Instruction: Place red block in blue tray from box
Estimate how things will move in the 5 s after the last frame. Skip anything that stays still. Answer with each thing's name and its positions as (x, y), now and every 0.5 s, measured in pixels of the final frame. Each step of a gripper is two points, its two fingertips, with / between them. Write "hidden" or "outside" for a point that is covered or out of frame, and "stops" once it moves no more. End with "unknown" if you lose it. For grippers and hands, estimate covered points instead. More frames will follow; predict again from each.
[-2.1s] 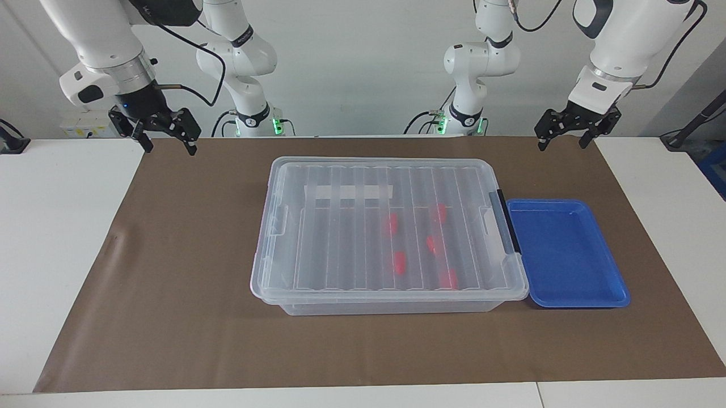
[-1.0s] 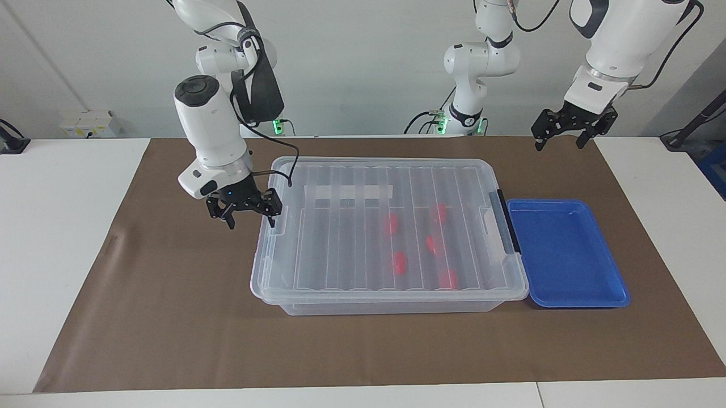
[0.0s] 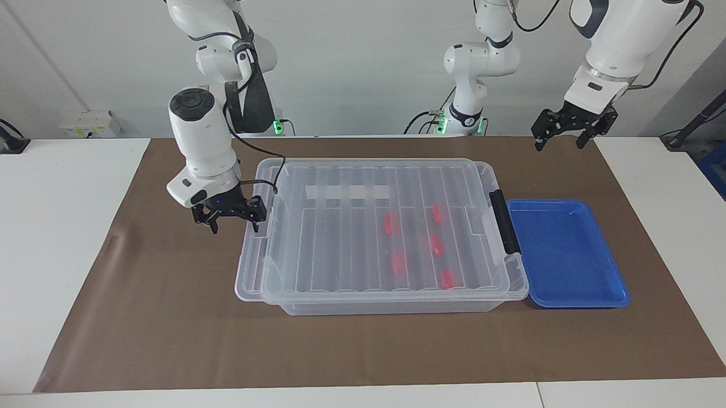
clear plastic box lid: (371, 229) (344, 229) (321, 229) (305, 228) (294, 228) stops
robot's left gripper: (541, 147)/(580, 145) (540, 147)/(579, 145) (538, 147)/(576, 145) (536, 151)/(574, 148) (508, 165)/(542, 158) (453, 213)/(485, 205) (445, 232)/(475, 225) (428, 251)/(458, 243) (430, 256)/(459, 247) (428, 255)/(456, 246) (422, 253)/(448, 244)
robot's right gripper: (217, 231)/(254, 230) (188, 229)/(227, 231) (166, 225)/(204, 229) (152, 221)/(190, 227) (141, 218)/(179, 226) (139, 204)/(177, 211) (139, 156)/(178, 163) (143, 149)/(182, 155) stops

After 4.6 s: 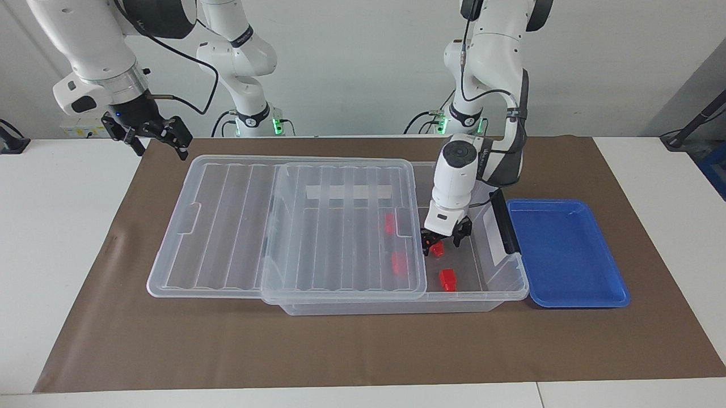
clear plastic box lid: (294, 228) (294, 228) (294, 228) (294, 228) (294, 228) (294, 228) (294, 228) (294, 228) (294, 228) (310, 229) (329, 229)
red block: (436, 246) (436, 246) (442, 248) (454, 247) (470, 225) (519, 210) (565, 219) (585, 237) (577, 251) (568, 255) (567, 256)
robot's left gripper: (427, 254)/(455, 246) (422, 253)/(447, 245) (432, 253)/(442, 250) (452, 256)/(462, 252) (460, 231)/(471, 226) (508, 207)/(520, 203) (559, 214)/(573, 213) (587, 235)/(600, 235) (568, 253)/(580, 253) (560, 258)/(572, 257) (561, 257)/(575, 257)
robot's right gripper: (143, 153)/(183, 157) (143, 153)/(183, 157) (143, 153)/(183, 157) (143, 153)/(183, 157) (143, 153)/(183, 157) (137, 159)/(178, 162) (126, 191)/(142, 191) (148, 220)/(149, 220) (161, 226)/(162, 226) (181, 232)/(182, 232) (204, 232)/(205, 232)

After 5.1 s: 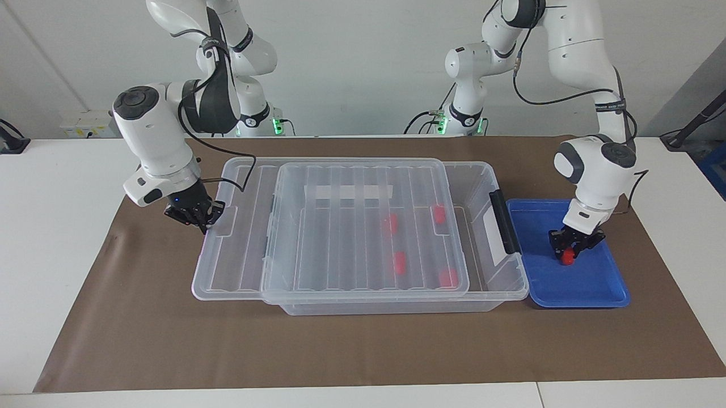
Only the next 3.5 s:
clear plastic box lid: (332, 229) (353, 229) (365, 229) (371, 228) (375, 228) (377, 228) stops
robot's left gripper: (561, 258)/(575, 257) (560, 255)/(590, 254) (574, 209)/(612, 209) (564, 181)/(602, 180) (560, 152)/(598, 150) (559, 150)/(597, 148) (550, 150)/(588, 149) (550, 150)/(589, 149)
robot's right gripper: (207, 232)/(207, 232) (228, 231)/(228, 231) (246, 229)/(247, 229) (247, 228)/(248, 228) (248, 228)/(249, 228) (253, 228)/(253, 228) (257, 227)/(257, 227) (227, 226)/(227, 226)

